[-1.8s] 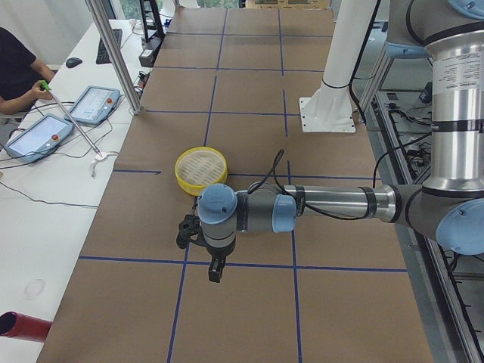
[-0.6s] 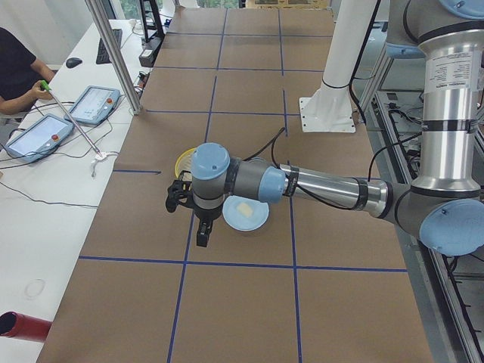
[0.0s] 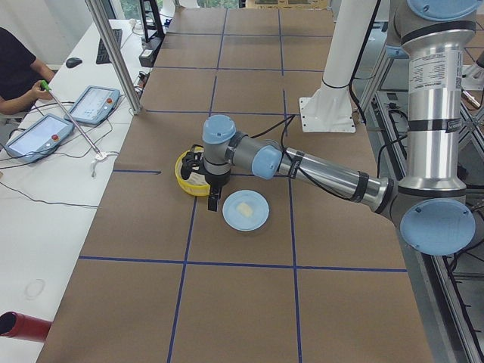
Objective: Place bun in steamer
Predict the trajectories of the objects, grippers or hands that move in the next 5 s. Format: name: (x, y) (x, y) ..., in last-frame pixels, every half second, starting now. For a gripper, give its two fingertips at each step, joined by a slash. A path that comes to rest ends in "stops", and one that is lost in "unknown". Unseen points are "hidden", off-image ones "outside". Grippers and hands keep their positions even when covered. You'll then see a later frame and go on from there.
pale bun: (245, 209) (245, 209) (245, 209) (245, 209) (245, 209) (245, 209) (245, 209) (244, 208) (244, 207) (243, 201) (241, 192)
robot's left gripper: (214, 211)/(219, 189) (234, 202)/(238, 183) (244, 209)/(247, 191) (245, 217)/(248, 199) (245, 220)/(248, 202) (245, 220)/(249, 202) (245, 220)/(249, 204) (246, 216)/(249, 207) (247, 214)/(248, 210) (249, 208)/(249, 206) (241, 195)/(242, 192)

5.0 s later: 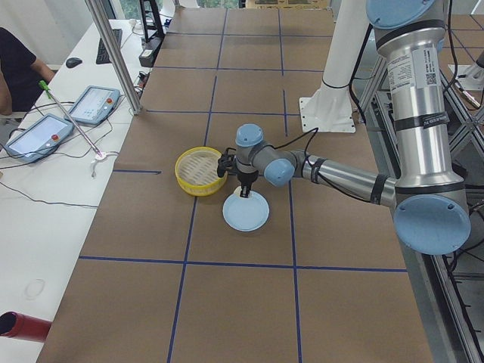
pale bun: (241, 191) (218, 168) (203, 154) (204, 159) (206, 164) hidden hidden hidden hidden (207, 166) (207, 166)
robot's left gripper: (240, 194)/(240, 191) (213, 167)/(214, 165) (203, 160)/(204, 158) (207, 169)/(208, 167) (208, 172)/(211, 167) (200, 169)/(208, 155) (187, 158)/(198, 143) (174, 207)/(187, 186) (205, 267)/(215, 240) (224, 282)/(231, 254) (224, 282)/(231, 254)

